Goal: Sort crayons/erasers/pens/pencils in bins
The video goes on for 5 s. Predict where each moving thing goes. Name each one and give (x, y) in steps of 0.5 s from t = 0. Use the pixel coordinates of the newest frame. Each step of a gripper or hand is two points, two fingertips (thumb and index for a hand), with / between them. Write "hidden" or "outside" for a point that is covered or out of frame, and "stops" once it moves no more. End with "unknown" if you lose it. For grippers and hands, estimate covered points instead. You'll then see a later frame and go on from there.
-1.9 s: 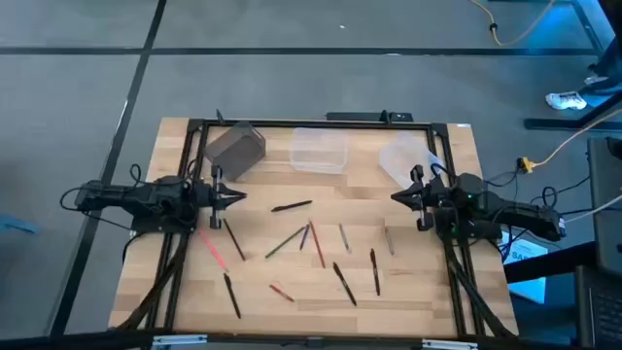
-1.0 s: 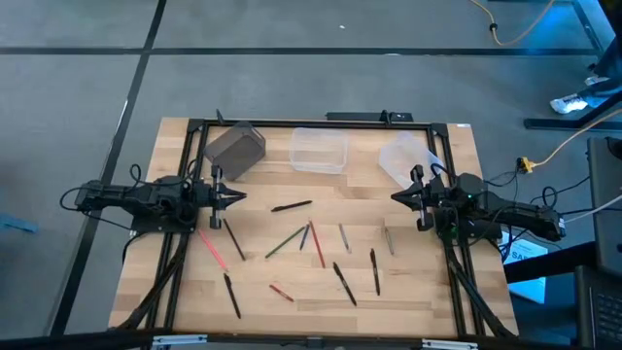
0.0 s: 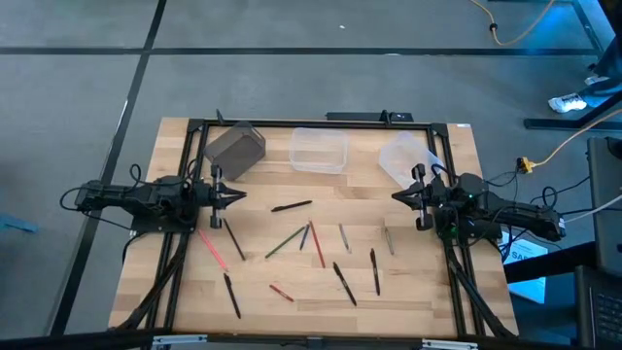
robot's left gripper: (246, 194)/(246, 195) (246, 190)/(246, 191) (242, 172)/(242, 173) (226, 145)/(226, 146) (218, 135)/(219, 135) (231, 148)/(231, 149) (236, 164)/(237, 165) (238, 168)/(238, 169) (253, 183)/(253, 184) (261, 187)/(262, 193) (285, 195)/(287, 202)
robot's right gripper: (392, 197)/(392, 195) (391, 194)/(391, 193) (391, 194)/(391, 193) (391, 194)/(391, 193) (391, 194)/(391, 193) (391, 194)/(391, 193) (391, 194)/(391, 193) (391, 193)/(391, 192) (394, 178)/(394, 177) (398, 165)/(398, 163) (380, 176)/(382, 169)

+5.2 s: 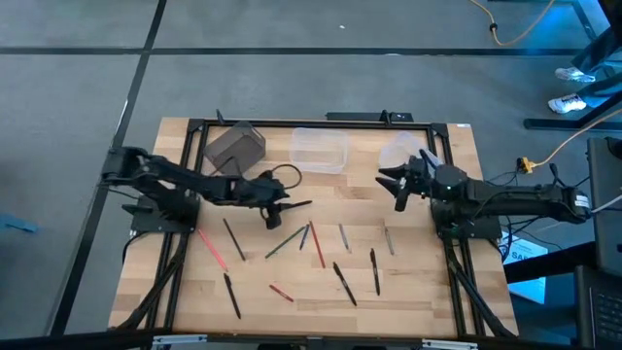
black pen: (292, 206) (292, 205) (292, 205) (292, 203) (295, 196) (306, 175) (319, 142) (317, 148) stops
human hand: outside outside outside outside outside outside (285, 344)/(272, 343) (287, 334)/(275, 336) (287, 328)/(275, 332) outside outside
robot's left gripper: (291, 198)/(292, 206) (298, 201)/(299, 207) (296, 204)/(296, 204) (298, 203)/(298, 204) (303, 196)/(303, 197) (312, 166)/(312, 167) (325, 143)/(325, 144) (324, 147)/(324, 149) (324, 140)/(324, 146) (346, 199)/(344, 206) (350, 267)/(344, 273)
robot's right gripper: (375, 180)/(378, 172) (368, 188)/(371, 180) (367, 189)/(371, 182) (366, 191)/(370, 183) (367, 190)/(371, 182) (367, 190)/(371, 182) (368, 188)/(373, 181) stops

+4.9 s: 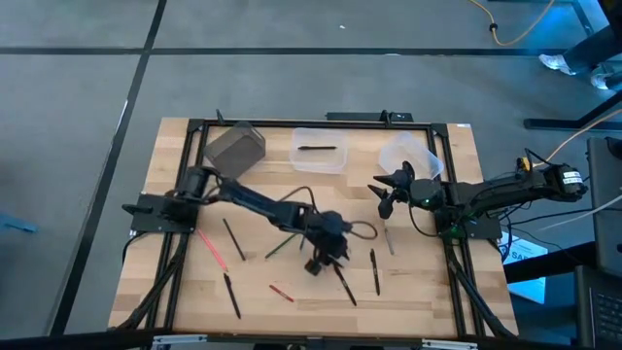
black pen: (345, 284) (346, 281) (347, 278) (346, 259) (343, 193) (326, 144) (322, 148) (320, 152) hidden (320, 152) (320, 152)
robot's left gripper: (349, 261)/(344, 268) (346, 274)/(339, 282) (342, 271)/(339, 273) (341, 255)/(340, 257) (336, 188)/(335, 190) (319, 143)/(319, 145) (317, 148)/(317, 151) (318, 145)/(319, 152) (354, 192)/(350, 201) (381, 247)/(374, 255) (378, 262)/(371, 269)
robot's right gripper: (368, 185)/(373, 178) (368, 185)/(373, 177) (368, 186)/(373, 178) (368, 185)/(373, 177) (368, 186)/(373, 178) (368, 185)/(373, 177) (368, 185)/(373, 177) (369, 185)/(374, 177) (371, 178)/(377, 170) (396, 161)/(404, 154) (396, 167)/(404, 160)

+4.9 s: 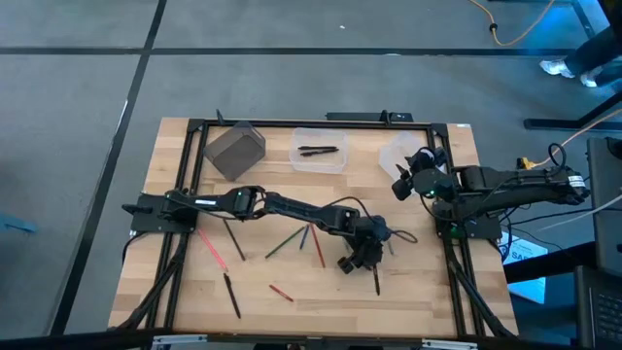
black pen: (375, 271) (377, 268) (375, 255) (370, 233) (358, 214) (345, 192) (332, 170) (320, 152) (317, 153) stops
robot's left gripper: (380, 262)/(372, 269) (369, 260)/(367, 263) (367, 254)/(366, 255) (364, 229)/(364, 230) (353, 212)/(353, 212) (341, 187)/(341, 187) (325, 154)/(325, 154) (315, 153)/(315, 153) (310, 148)/(311, 153) (304, 162)/(306, 169) (280, 226)/(281, 233)
robot's right gripper: (397, 166)/(405, 159) (397, 167)/(405, 160) (399, 168)/(408, 160) (400, 174)/(409, 166) (401, 177)/(410, 169) (399, 182)/(407, 174) (396, 186)/(404, 178) (395, 183)/(403, 175) (393, 184)/(401, 177) (391, 186)/(399, 178) (387, 192)/(395, 184)

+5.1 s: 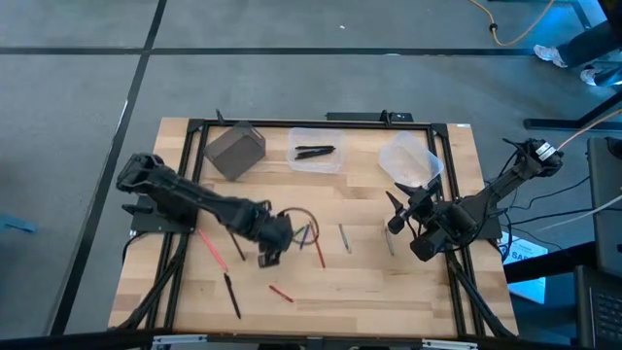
black pen: (232, 296) (232, 296) (225, 298) hidden (265, 261) (281, 221) (306, 156) (314, 155) (315, 155) (321, 159) (310, 178)
red crayon: (282, 293) (282, 293) (282, 293) (282, 293) (292, 292) (300, 296) (308, 304) stops
robot's left gripper: (275, 236)/(277, 243) (239, 280)/(235, 288) (228, 287)/(223, 293) (233, 285)/(230, 288) (262, 265)/(262, 266) (287, 203)/(287, 204) (312, 148)/(311, 149) (309, 151)/(309, 152) (308, 148)/(307, 153) (307, 142)/(307, 149) (294, 156)/(295, 164)
robot's right gripper: (386, 192)/(395, 184) (386, 191)/(395, 183) (386, 192)/(394, 184) (386, 192)/(394, 184) (385, 192)/(394, 184) (385, 193)/(393, 185) (384, 193)/(392, 185) (381, 192)/(389, 185) (380, 192)/(389, 184) (380, 192)/(389, 184) (376, 200)/(384, 193)

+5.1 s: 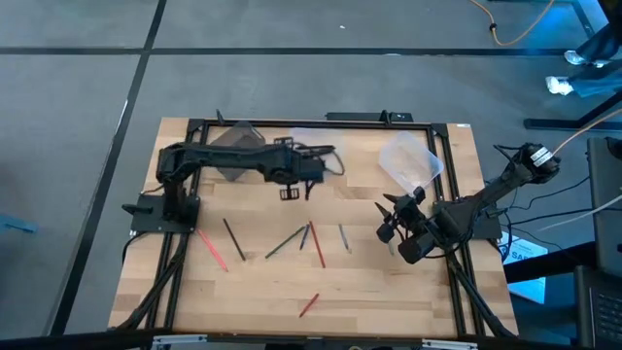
black pen: (307, 182) (311, 163) stops
red pencil: (317, 244) (317, 244) (317, 244) (317, 244) (317, 244) (317, 244) (319, 243) (320, 241) (314, 216) (305, 185) (297, 159)
blue crayon: (304, 237) (304, 237) hidden hidden hidden hidden hidden hidden hidden hidden (287, 237)
robot's left gripper: (289, 163)/(290, 170) (303, 200)/(303, 208) (324, 221)/(321, 229) (331, 237)/(327, 244) (331, 242)/(327, 250) (324, 240)/(318, 248) (319, 242)/(315, 247) (320, 238)/(319, 240) (323, 232)/(322, 233) (318, 199)/(317, 200) (285, 151)/(285, 152)

